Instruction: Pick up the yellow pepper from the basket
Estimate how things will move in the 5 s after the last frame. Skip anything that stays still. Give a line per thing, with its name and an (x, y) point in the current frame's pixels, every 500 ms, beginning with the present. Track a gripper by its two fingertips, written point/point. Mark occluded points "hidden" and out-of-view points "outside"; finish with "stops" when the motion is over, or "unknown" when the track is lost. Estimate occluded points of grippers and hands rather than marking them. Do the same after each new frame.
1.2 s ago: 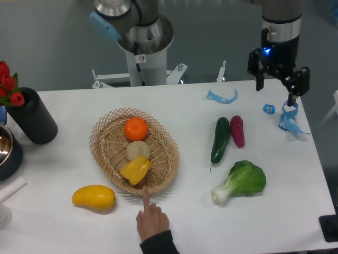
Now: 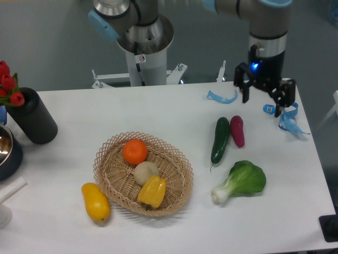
yellow bell pepper: (152, 192) (152, 192) (152, 192) (152, 192) (152, 192) (152, 192) (152, 192) (153, 192) (159, 192) (199, 180) (237, 161)
gripper: (279, 112)/(249, 100) (247, 141)/(214, 132) (212, 172)/(180, 164) (184, 188)/(153, 179) (176, 193)/(147, 183) (172, 195)/(144, 185) (171, 193)/(143, 183) (165, 192)/(148, 187) (160, 191)/(156, 189) (201, 182)/(196, 180) (248, 158)/(243, 156)

